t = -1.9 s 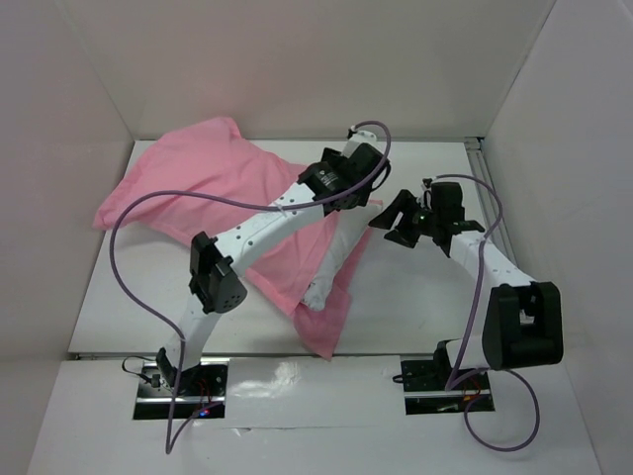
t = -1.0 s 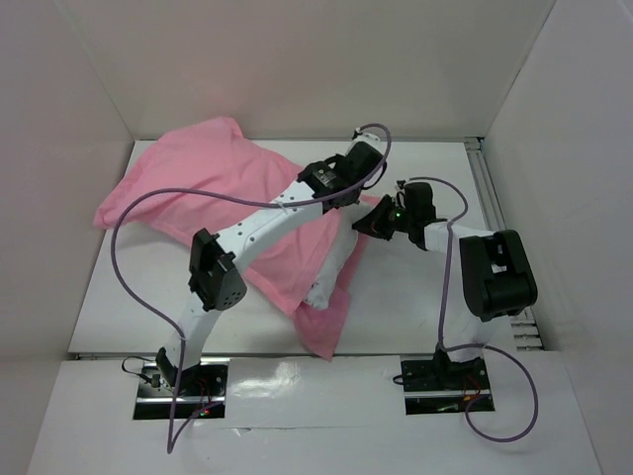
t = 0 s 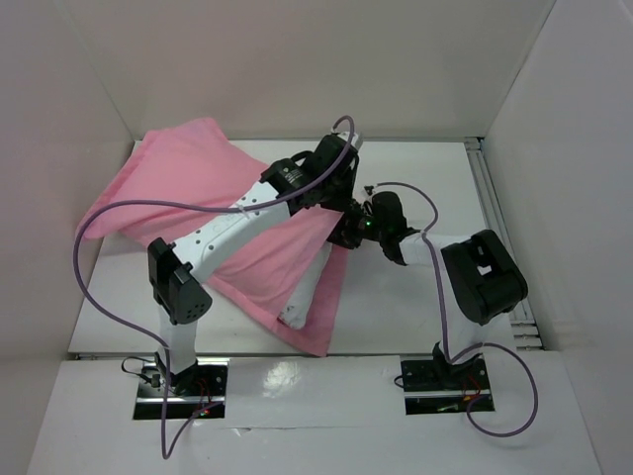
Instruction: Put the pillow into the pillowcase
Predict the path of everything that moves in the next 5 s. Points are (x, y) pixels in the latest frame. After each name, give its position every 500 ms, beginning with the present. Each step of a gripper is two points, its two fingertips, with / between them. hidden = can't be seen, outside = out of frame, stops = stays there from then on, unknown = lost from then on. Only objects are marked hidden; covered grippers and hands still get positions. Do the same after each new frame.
white pillow: (237, 222) (232, 214) (226, 206) (220, 198) (227, 201) (226, 198) (233, 203) (234, 203) (242, 208) (257, 228) (259, 228)
pink pillowcase: (230, 226) (230, 221) (229, 216) (228, 211) (235, 217) (234, 212) (239, 215) (236, 213) (242, 216) (253, 230) (255, 232)
robot's left gripper: (348, 203)/(353, 204) (324, 216)/(355, 230) (305, 236)/(320, 248) (288, 188)/(288, 188) (295, 185)/(295, 185) (294, 177)/(294, 177) (294, 194)/(294, 194) (292, 216)/(292, 216) (308, 235)/(308, 235) (328, 255)/(328, 255) (330, 251)/(330, 251)
robot's right gripper: (317, 229)/(324, 236) (390, 224)/(412, 241) (401, 244)/(423, 261) (376, 229)/(377, 229) (298, 222)/(308, 224) (294, 216)/(305, 220) (334, 217)/(334, 217) (360, 239)/(360, 239) (377, 240)/(377, 240) (389, 244)/(398, 248) (366, 242)/(380, 245)

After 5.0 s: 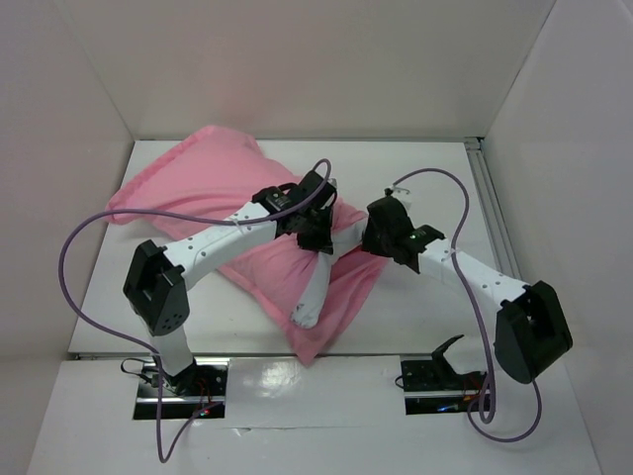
white pillow: (259, 228) (252, 218) (247, 214) (240, 208) (239, 210) (255, 215) (261, 217) (261, 215) (262, 215) (268, 218) (274, 219)
pink pillowcase: (255, 232) (251, 226) (247, 223) (244, 216) (243, 217) (250, 218) (251, 214) (255, 216) (256, 217) (263, 220) (268, 221)
robot's left gripper: (330, 251)/(330, 251) (320, 232)/(320, 232) (317, 226)/(317, 226) (303, 212)/(303, 212) (296, 223)/(296, 223) (317, 243)/(317, 243) (326, 256)/(326, 256) (318, 220)/(347, 230) (332, 182)/(364, 189) (351, 195)/(351, 195) (354, 222)/(354, 222)
robot's right gripper: (366, 242)/(380, 245) (360, 245)/(377, 249) (343, 242)/(369, 248) (360, 242)/(362, 243) (374, 230)/(374, 230) (374, 211)/(374, 211) (375, 199)/(375, 199) (374, 190)/(374, 190) (372, 191)/(372, 191) (374, 197)/(374, 197) (379, 199)/(379, 199)

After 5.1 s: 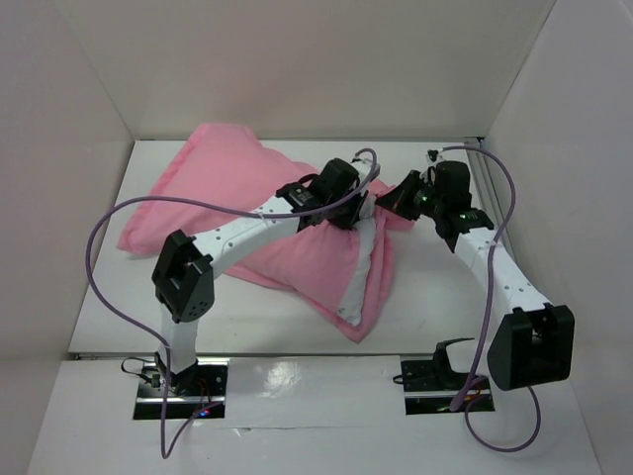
white pillow: (275, 220) (279, 220) (277, 223) (268, 227) (263, 228) (263, 226) (257, 209) (257, 196) (257, 196) (256, 194) (251, 192)
pink pillowcase: (269, 221) (274, 222) (273, 226) (266, 228) (262, 229) (262, 227) (260, 213) (261, 200) stops
robot's left gripper: (356, 224)/(356, 224) (364, 228)/(364, 228) (363, 232)/(363, 232) (346, 237)/(360, 241) (308, 242)/(336, 256) (259, 292)/(289, 309) (304, 267)/(304, 267) (313, 243)/(313, 243) (314, 239)/(314, 239) (315, 231)/(315, 231) (304, 229)/(304, 229)
robot's right gripper: (378, 199)/(378, 199) (377, 197)/(377, 197) (374, 228)/(374, 228) (380, 228)/(399, 235) (390, 233)/(413, 242) (383, 257)/(411, 267) (365, 262)/(391, 272) (352, 239)/(373, 253) (342, 240)/(356, 249) (343, 244)/(343, 244) (308, 278)/(308, 278)

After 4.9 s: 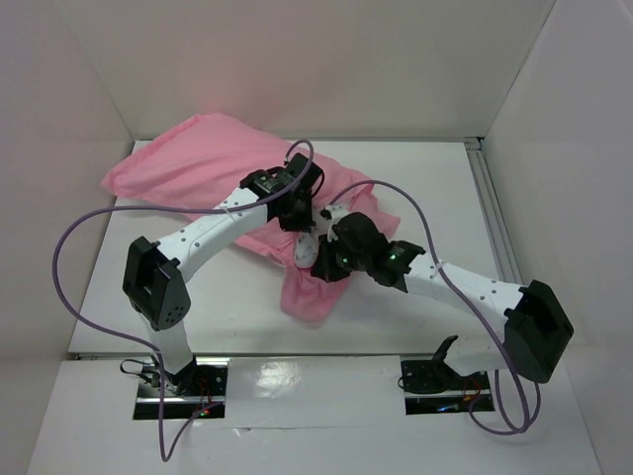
white pillow: (251, 192) hidden hidden (269, 195) hidden (269, 194) hidden (269, 192) (267, 191) hidden hidden
pink pillowcase: (257, 200) (263, 198) (268, 197) (272, 202) (272, 202) (274, 201) (273, 195) stops
robot's left gripper: (306, 228)/(306, 228) (306, 236)/(306, 236) (323, 237)/(330, 238) (310, 206)/(329, 209) (323, 239)/(348, 247) (326, 236)/(326, 236) (323, 219)/(323, 219) (321, 220)/(321, 220) (327, 210)/(327, 210) stops
robot's right gripper: (312, 273)/(312, 273) (312, 265)/(312, 265) (320, 257)/(347, 247) (370, 236)/(383, 238) (364, 238)/(381, 245) (356, 242)/(363, 245) (357, 213)/(357, 213) (363, 219)/(387, 228) (375, 219)/(391, 224) (365, 227)/(378, 230) (376, 206)/(376, 206)

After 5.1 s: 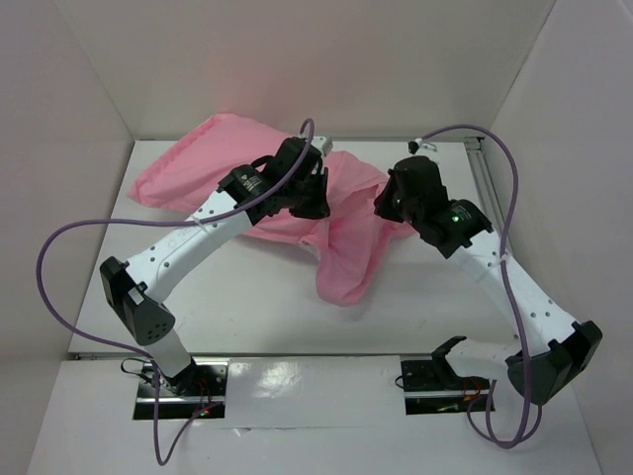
pink pillowcase: (273, 195) (273, 195) (280, 201) (287, 208) (298, 204) (308, 199) (308, 199) (308, 199) (310, 195) stops
robot's left gripper: (329, 212)/(329, 212) (327, 213)/(327, 213) (317, 230)/(331, 233) (270, 314)/(300, 318) (341, 296)/(341, 296) (369, 259)/(394, 272) (203, 265)/(232, 246) (182, 287)/(207, 261) (205, 249)/(205, 249) (198, 227)/(198, 227) (205, 228)/(205, 228)
robot's right gripper: (378, 201)/(378, 201) (342, 217)/(342, 217) (372, 202)/(399, 207) (408, 220)/(436, 231) (410, 226)/(439, 238) (435, 221)/(464, 237) (426, 225)/(454, 241) (421, 226)/(448, 242) (420, 248)/(441, 271) (423, 245)/(422, 274) (432, 231)/(427, 259)

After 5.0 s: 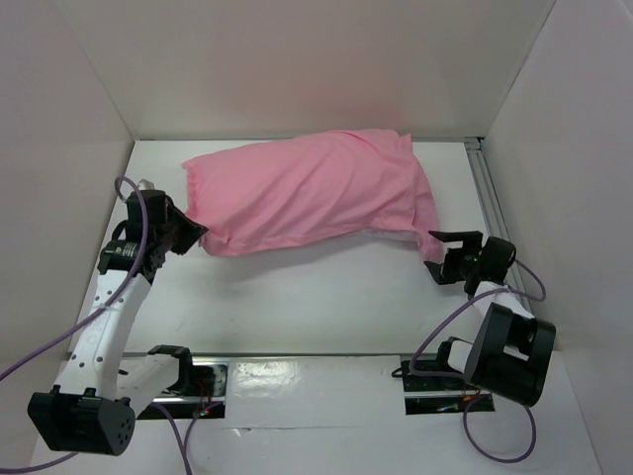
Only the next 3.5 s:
pink pillowcase: (312, 192) (319, 186) (328, 185) (319, 211) (312, 225) (311, 217) stops
robot's left gripper: (205, 228)/(205, 228) (205, 226)/(205, 226) (165, 158)/(165, 158) (125, 121)/(125, 121) (176, 174)/(187, 164) (190, 175)/(216, 161) (192, 163)/(225, 154) (194, 222)/(226, 216)
robot's right gripper: (432, 232)/(427, 260) (432, 246)/(431, 247) (493, 163)/(493, 163) (522, 109)/(522, 109) (442, 168)/(455, 179) (437, 165)/(465, 179) (422, 135)/(460, 142) (432, 201)/(472, 207)

